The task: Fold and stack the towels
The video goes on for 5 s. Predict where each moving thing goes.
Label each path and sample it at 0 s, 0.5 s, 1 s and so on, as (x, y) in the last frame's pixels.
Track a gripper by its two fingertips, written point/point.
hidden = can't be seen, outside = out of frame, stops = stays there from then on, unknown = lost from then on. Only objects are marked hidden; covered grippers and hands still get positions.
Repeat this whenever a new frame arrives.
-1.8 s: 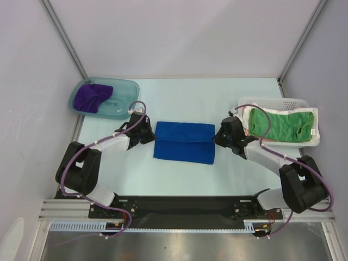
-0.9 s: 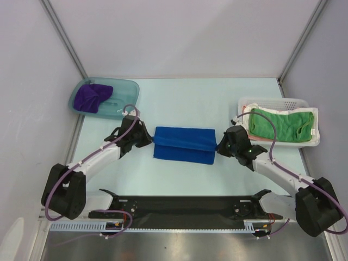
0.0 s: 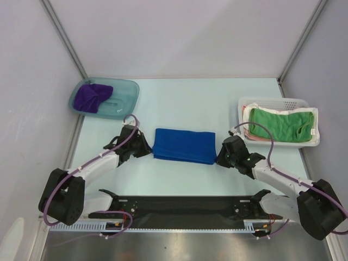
blue towel: (184, 146) (184, 146) (184, 146) (187, 145) (214, 133) (237, 126) (256, 124) (273, 124) stops
robot's left gripper: (150, 151)/(152, 150) (148, 148)/(153, 147) (151, 147)/(155, 146) (153, 148)/(156, 147) (155, 145)/(156, 145) (157, 147)/(158, 147) (158, 148)/(159, 148) (159, 148)/(160, 148) (150, 130)/(154, 130) (107, 101)/(114, 95) (98, 101)/(104, 94)
robot's right gripper: (216, 160)/(216, 160) (216, 149)/(225, 152) (205, 144)/(213, 145) (209, 144)/(209, 144) (233, 117)/(233, 117) (271, 107)/(271, 107) (298, 114)/(298, 114) (296, 117)/(306, 120) (246, 99)/(265, 105) (202, 118)/(220, 117) (200, 120)/(217, 120)

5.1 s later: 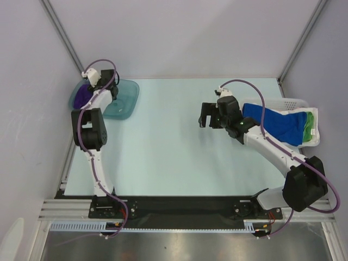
purple towel: (92, 97) (92, 97) (92, 97) (92, 97) (92, 97) (92, 97) (98, 97) (113, 94) (137, 93) (182, 100) (191, 120)
robot's left gripper: (96, 98)/(102, 92) (95, 95)/(96, 94) (97, 97)/(98, 97) (96, 94)/(100, 90) (96, 97)/(99, 92) (98, 93)/(98, 93) (102, 83)/(102, 83) (108, 75)/(108, 75) (120, 54)/(120, 54) (178, 51)/(178, 51) (161, 84)/(161, 84)
robot's right gripper: (200, 120)/(217, 120) (198, 122)/(215, 122) (198, 123)/(214, 123) (198, 124)/(214, 123) (197, 126)/(213, 126) (196, 126)/(212, 125) (196, 125)/(212, 125) (195, 126)/(211, 125) (195, 123)/(210, 122) (200, 115)/(217, 116) (203, 120)/(219, 121)

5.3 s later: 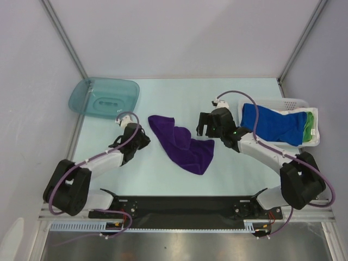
purple towel: (182, 145) (182, 145) (182, 145) (182, 145) (181, 145) (175, 148) stops
robot's left gripper: (147, 138)/(148, 137) (157, 145)/(163, 142) (188, 160)/(197, 161) (187, 164)/(195, 166) (176, 168)/(176, 168) (148, 162)/(152, 161) (148, 158)/(155, 156) (151, 159)/(158, 158) (153, 164)/(155, 164) (153, 164)/(158, 163) (151, 172)/(153, 171)
robot's right gripper: (198, 129)/(214, 129) (195, 130)/(208, 130) (209, 144)/(223, 145) (209, 143)/(218, 144) (211, 145)/(211, 145) (200, 168)/(207, 167) (205, 164)/(213, 164) (203, 162)/(210, 162) (203, 162)/(205, 162) stops

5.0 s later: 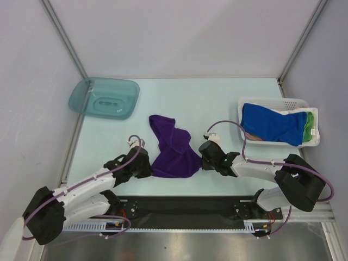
purple towel: (175, 149) (175, 150) (175, 150) (175, 151) (175, 151) (175, 151) (177, 138) (178, 115) (174, 97) (168, 100) (169, 111)
robot's left gripper: (150, 172)/(153, 172) (144, 176)/(150, 174) (145, 179)/(151, 177) (148, 179)/(154, 176) (148, 178)/(155, 175) (152, 176)/(152, 176) (158, 153)/(158, 153) (150, 98)/(150, 98) (133, 55)/(133, 55) (121, 48)/(121, 48) (133, 58)/(133, 58)
robot's right gripper: (203, 163)/(203, 163) (203, 163)/(203, 163) (204, 163)/(204, 163) (204, 163)/(204, 163) (204, 163)/(204, 163) (204, 162)/(204, 162) (205, 146)/(205, 146) (210, 86)/(210, 86) (219, 55)/(219, 55) (221, 50)/(221, 50) (216, 57)/(216, 57)

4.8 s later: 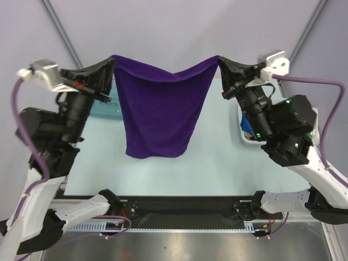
purple towel: (162, 106) (173, 107) (178, 108) (184, 122) (191, 122) (192, 123) (192, 129) (192, 134) stops
robot's left gripper: (116, 57)/(116, 57) (145, 65)/(145, 65) (144, 76)/(144, 76) (147, 60)/(147, 60) (167, 70)/(167, 70) (169, 70)/(169, 70) (165, 91)/(165, 91) (167, 109)/(168, 109) (164, 126)/(165, 126) stops
robot's right gripper: (219, 56)/(219, 56) (215, 59)/(215, 59) (220, 69)/(220, 69) (224, 48)/(224, 48) (218, 63)/(218, 63) (218, 66)/(218, 66) (219, 89)/(219, 89) (221, 109)/(221, 109) (219, 127)/(219, 127) stops

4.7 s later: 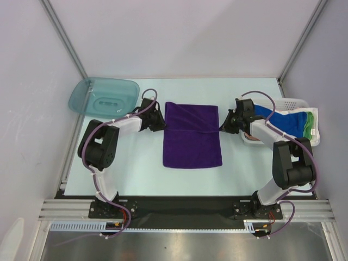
robot's left gripper: (164, 128)/(167, 127) (165, 128)/(167, 127) (166, 128)/(167, 128) (168, 125)/(168, 125) (165, 115)/(165, 115) (163, 124)/(163, 124) (161, 132)/(161, 132) (161, 135)/(161, 135) (161, 139)/(161, 139) (162, 139)/(162, 139) (160, 145)/(160, 145)
robot's right gripper: (220, 129)/(220, 129) (220, 129)/(220, 129) (220, 129)/(220, 129) (221, 129)/(221, 129) (222, 129)/(222, 129) (222, 129)/(222, 129) (221, 134)/(221, 134) (223, 134)/(223, 134) (225, 137)/(225, 137) (226, 138)/(226, 138) (227, 144)/(227, 144)

